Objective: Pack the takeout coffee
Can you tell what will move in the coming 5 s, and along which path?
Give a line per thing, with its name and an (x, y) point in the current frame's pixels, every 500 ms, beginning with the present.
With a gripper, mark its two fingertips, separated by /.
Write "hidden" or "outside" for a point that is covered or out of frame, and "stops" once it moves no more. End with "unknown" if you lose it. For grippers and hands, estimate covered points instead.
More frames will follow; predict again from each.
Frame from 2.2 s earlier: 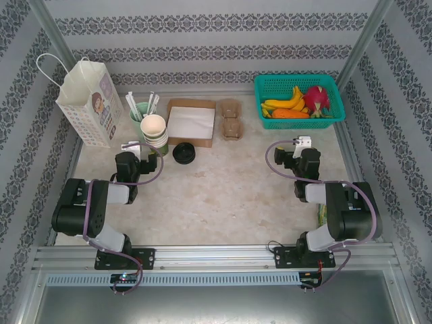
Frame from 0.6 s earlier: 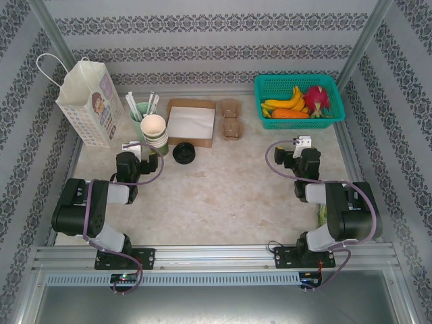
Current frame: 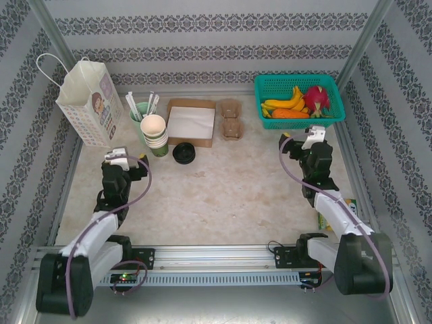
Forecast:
green paper cup: (155, 130) (155, 130) (155, 130) (155, 130) (155, 131) (156, 131) (155, 125) (167, 130) (185, 141) (203, 152) (210, 165)
robot's left gripper: (116, 158)/(141, 155) (100, 160)/(121, 146) (124, 134)/(144, 123) (135, 129)/(145, 126) (140, 130)/(143, 129) (143, 129)/(143, 129) (141, 124)/(141, 124) (139, 111)/(139, 111) (150, 111)/(150, 111) (190, 138)/(190, 138) (200, 158)/(200, 158)
robot's right gripper: (286, 134)/(310, 137) (262, 127)/(283, 134) (247, 123)/(267, 131) (243, 123)/(264, 128) (231, 128)/(254, 128) (231, 128)/(255, 126) (232, 126)/(256, 125) (226, 127)/(249, 122) (222, 133)/(242, 125) (227, 139)/(245, 143) (228, 158)/(245, 166)

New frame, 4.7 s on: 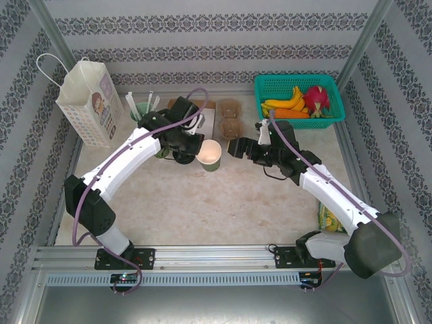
green paper cup: (209, 155) (210, 170) (211, 184) stops
black plastic lid: (184, 153) hidden hidden hidden hidden hidden (184, 153) (184, 153) (185, 152) (192, 146) (200, 136)
robot's left gripper: (197, 148)/(197, 148) (200, 165)/(200, 165) (200, 175)/(202, 175) (201, 175)/(206, 178) (185, 154)/(203, 155) (173, 172)/(188, 163) (157, 176)/(178, 162) (147, 184)/(166, 169) (145, 185)/(164, 169) (155, 178)/(174, 165) (175, 156)/(192, 147)
robot's right gripper: (229, 148)/(246, 153) (228, 160)/(245, 167) (227, 164)/(245, 171) (226, 162)/(243, 169) (220, 157)/(235, 162) (220, 141)/(235, 146) (195, 144)/(205, 145) (191, 150)/(200, 149) (195, 150)/(199, 149) (201, 146)/(202, 146) (211, 135)/(213, 135)

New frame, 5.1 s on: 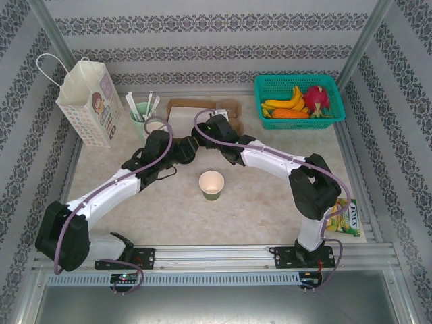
black plastic lid: (202, 134) (203, 128) (204, 126) (207, 117) (208, 111) (213, 107) (215, 106) (218, 106) (220, 104) (229, 104) (230, 113)
robot's left gripper: (179, 152)/(195, 143) (192, 139)/(200, 134) (198, 134)/(199, 133) (199, 122)/(200, 121) (196, 111)/(198, 112) (200, 106)/(202, 107) (202, 105)/(204, 106) (204, 108)/(205, 109) (194, 107)/(208, 115) (168, 112)/(191, 112) (188, 112)/(203, 116)
robot's right gripper: (212, 134)/(214, 133) (214, 129)/(215, 129) (214, 128)/(216, 128) (223, 116)/(233, 121) (224, 102)/(229, 116) (221, 101)/(218, 116) (220, 98)/(217, 109) (217, 100)/(216, 103) (222, 97)/(222, 99) (236, 97)/(237, 98) (229, 122)/(229, 121)

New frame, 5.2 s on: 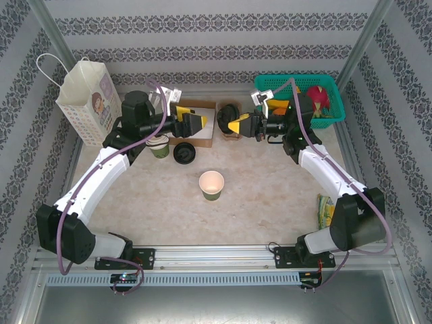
black plastic lid: (228, 119) (222, 125) (219, 125) (218, 128) (217, 129) (215, 129) (213, 130) (213, 144) (210, 158) (208, 171) (209, 178)
robot's left gripper: (195, 113)/(206, 119) (205, 115)/(210, 121) (208, 121)/(210, 126) (209, 123)/(210, 127) (210, 126)/(210, 126) (207, 119)/(207, 119) (203, 123)/(203, 123) (204, 141)/(204, 141) (198, 157)/(198, 157) (197, 169)/(197, 169) (199, 177)/(199, 177)
robot's right gripper: (230, 125)/(229, 125) (224, 132)/(223, 131) (221, 134)/(221, 133) (219, 137)/(219, 136) (218, 139)/(218, 138) (220, 134)/(219, 128) (235, 120)/(253, 118) (251, 137)/(272, 142) (250, 154)/(270, 163) (230, 161)/(245, 170) (218, 168)/(232, 175)

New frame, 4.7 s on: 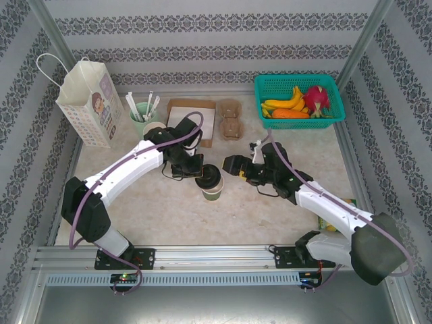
black plastic lid: (208, 176) (209, 180) (210, 180) (210, 181) (211, 182) (213, 183) (215, 183) (213, 182) (211, 180) stops
robot's left gripper: (199, 176)/(199, 176) (200, 178)/(200, 178) (202, 179)/(202, 179) (202, 178)/(202, 178) (202, 181)/(203, 181) (205, 182)/(205, 182) (206, 182)/(206, 182) (206, 182)/(207, 182) (202, 178)/(203, 178) stops
robot's right gripper: (222, 165)/(236, 173) (216, 169)/(230, 176) (212, 174)/(226, 181) (211, 175)/(225, 182) (211, 176)/(225, 181) (212, 175)/(225, 180) (227, 178)/(233, 181) (225, 182)/(229, 184) (221, 179)/(224, 180) stops

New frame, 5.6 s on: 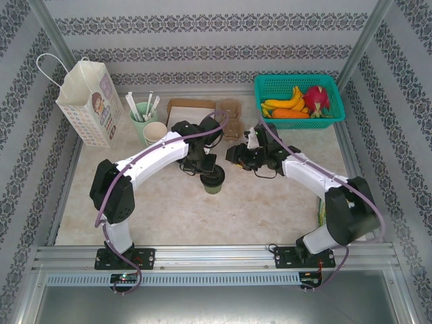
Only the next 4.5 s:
robot's right gripper: (225, 158)/(231, 162) (220, 165)/(226, 169) (215, 165)/(221, 169) (208, 164)/(213, 167) (208, 164)/(212, 167) (220, 155)/(228, 160) (231, 179)/(240, 181) (219, 185)/(227, 184) stops

